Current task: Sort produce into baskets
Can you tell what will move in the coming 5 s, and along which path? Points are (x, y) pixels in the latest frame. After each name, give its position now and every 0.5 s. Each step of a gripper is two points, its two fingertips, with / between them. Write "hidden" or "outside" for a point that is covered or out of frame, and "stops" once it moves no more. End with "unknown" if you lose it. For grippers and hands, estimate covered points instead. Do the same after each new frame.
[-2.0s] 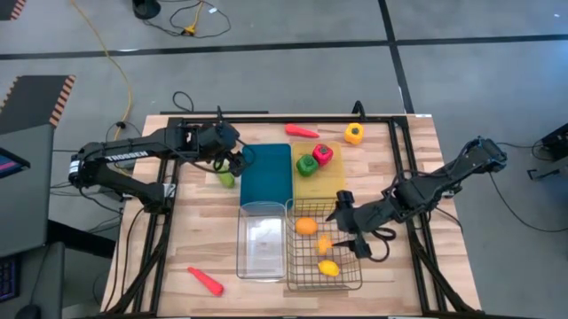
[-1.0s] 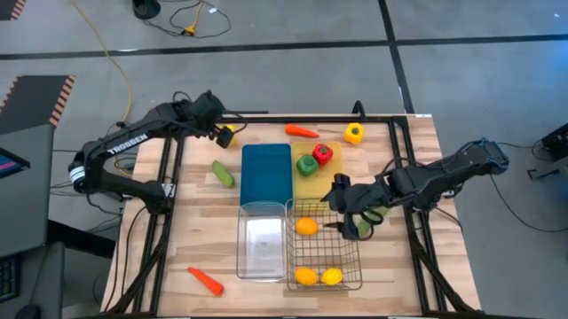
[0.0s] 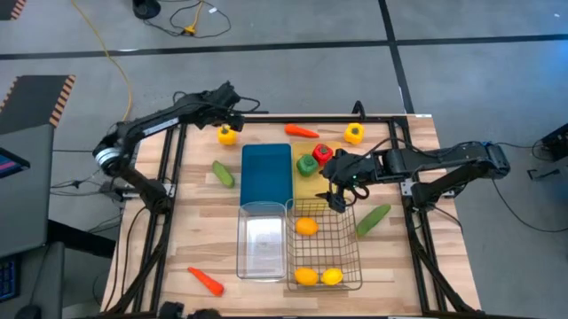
yellow bell pepper: (227, 135) (227, 135) (227, 135) (228, 134) (229, 132) (231, 129) (257, 128) (282, 145) (296, 170) (302, 179) (307, 178)
robot's left gripper: (213, 114)/(234, 120) (216, 124)/(236, 127) (214, 130)/(235, 132) (216, 130)/(237, 131) (220, 131)/(240, 132) (223, 128)/(236, 129) (245, 116)/(258, 121) (291, 154)/(299, 165) (296, 174)/(304, 187) stops
robot's right gripper: (316, 195)/(320, 172) (316, 195)/(320, 172) (316, 195)/(320, 172) (316, 195)/(320, 172) (316, 195)/(320, 173) (319, 196)/(323, 173) (318, 190)/(323, 168) (318, 181)/(325, 160) stops

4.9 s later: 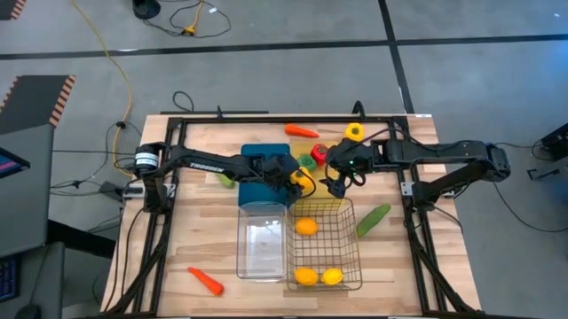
yellow bell pepper: (302, 178) (326, 180) (324, 176) stops
yellow bell pepper: (354, 133) (354, 133) (354, 133) (354, 133) (353, 134) (353, 133) (355, 134) (358, 133) (349, 142) (328, 166) (315, 181)
robot's left gripper: (295, 173)/(304, 187) (299, 169)/(309, 185) (307, 150)/(313, 171) (303, 139)/(310, 158) (303, 138)/(310, 158) (303, 138)/(309, 158) (301, 140)/(307, 160) (297, 134)/(304, 153) (284, 116)/(292, 135) (276, 116)/(284, 135) (271, 126)/(279, 145)
robot's right gripper: (319, 181)/(326, 160) (323, 168)/(332, 148) (340, 140)/(351, 122) (351, 127)/(365, 111) (350, 132)/(364, 118) (351, 138)/(360, 121) (351, 140)/(360, 123) (353, 137)/(361, 123) (349, 139)/(357, 124) (327, 174)/(329, 156) (316, 190)/(315, 172)

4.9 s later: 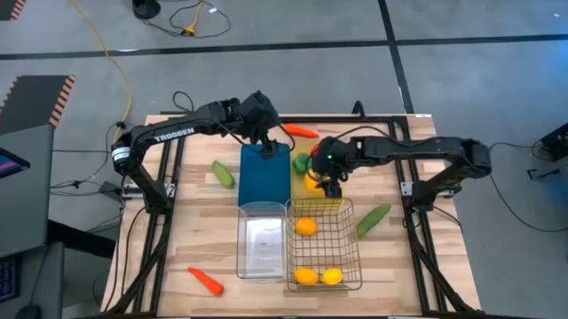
yellow bell pepper: (315, 180) (314, 183) (311, 189) (311, 192) (321, 194) stops
short light green cucumber: (224, 174) (224, 174) (224, 174) (224, 174) (224, 174) (221, 176) (219, 178) (233, 166) (258, 159) (265, 159) (269, 186)
robot's left gripper: (273, 125)/(280, 143) (261, 134)/(266, 153) (240, 150)/(242, 169) (226, 158)/(226, 177) (227, 165)/(224, 180) (227, 168)/(223, 184) (229, 173)/(227, 184) (234, 165)/(233, 173) (268, 154)/(269, 164) (272, 156)/(272, 166) (270, 148)/(272, 165)
robot's right gripper: (316, 187)/(316, 170) (314, 191)/(313, 172) (314, 192)/(313, 171) (313, 189)/(315, 167) (315, 185)/(317, 163) (323, 178)/(324, 155) (344, 185)/(345, 162) (353, 185)/(354, 163) (358, 182)/(360, 160) (365, 189)/(366, 168) (368, 200)/(367, 179)

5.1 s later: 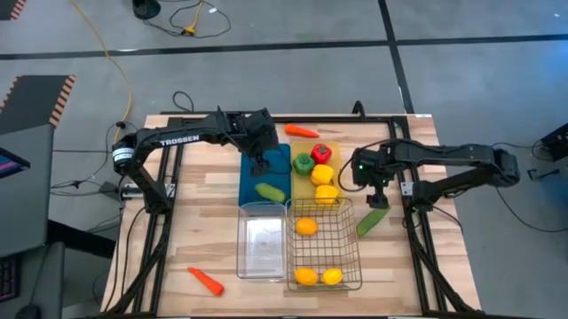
long dark green cucumber: (373, 220) (373, 220) (373, 220) (373, 220) (373, 220) (373, 220) (373, 220) (373, 220) (376, 217) (379, 215) (383, 210)
robot's right gripper: (367, 203)/(366, 182) (375, 218)/(370, 197) (375, 222)/(370, 201) (376, 224)/(371, 203) (375, 224)/(371, 203) (375, 224)/(371, 205) (375, 222)/(371, 205) (377, 221)/(377, 204) (377, 225)/(378, 207) (378, 223)/(379, 210) (388, 217)/(389, 208)

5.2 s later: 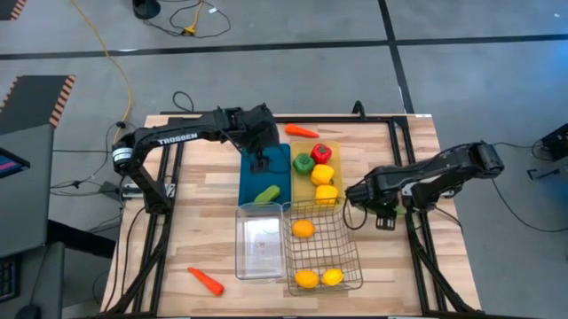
long dark green cucumber: (385, 207) (376, 192) (328, 167) (290, 159) (280, 156) (272, 162) (267, 168) stops
robot's left gripper: (272, 143)/(272, 160) (262, 143)/(263, 160) (250, 148)/(251, 165) (241, 159)/(243, 176) (237, 183)/(237, 202) (226, 212)/(225, 233) (218, 250)/(216, 273) (219, 274)/(215, 296) (219, 282)/(214, 302) (225, 279)/(221, 299) (221, 282)/(217, 300)
robot's right gripper: (390, 215)/(391, 204) (383, 198)/(384, 188) (330, 173)/(333, 162) (290, 166)/(292, 154) (282, 160)/(286, 149) stops

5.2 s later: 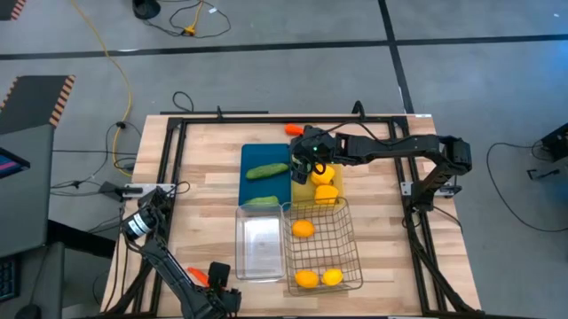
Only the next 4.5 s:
carrot: (205, 281) (213, 265) (221, 248) (237, 239) (249, 236) hidden (258, 241) stops
robot's left gripper: (222, 284)/(219, 296) (220, 280)/(219, 287) (228, 262)/(227, 269) (252, 235)/(254, 242) (266, 234)/(266, 241) (279, 234)/(279, 244) (280, 223)/(280, 240) (272, 175)/(273, 191) (274, 151)/(275, 165) (271, 145)/(272, 158)
robot's right gripper: (282, 164)/(287, 148) (282, 164)/(287, 148) (283, 160)/(288, 145) (287, 153)/(292, 137) (291, 150)/(297, 134) (293, 150)/(299, 134) (303, 142)/(309, 128) (309, 126)/(315, 114) (298, 115)/(305, 107) (293, 110)/(301, 102)

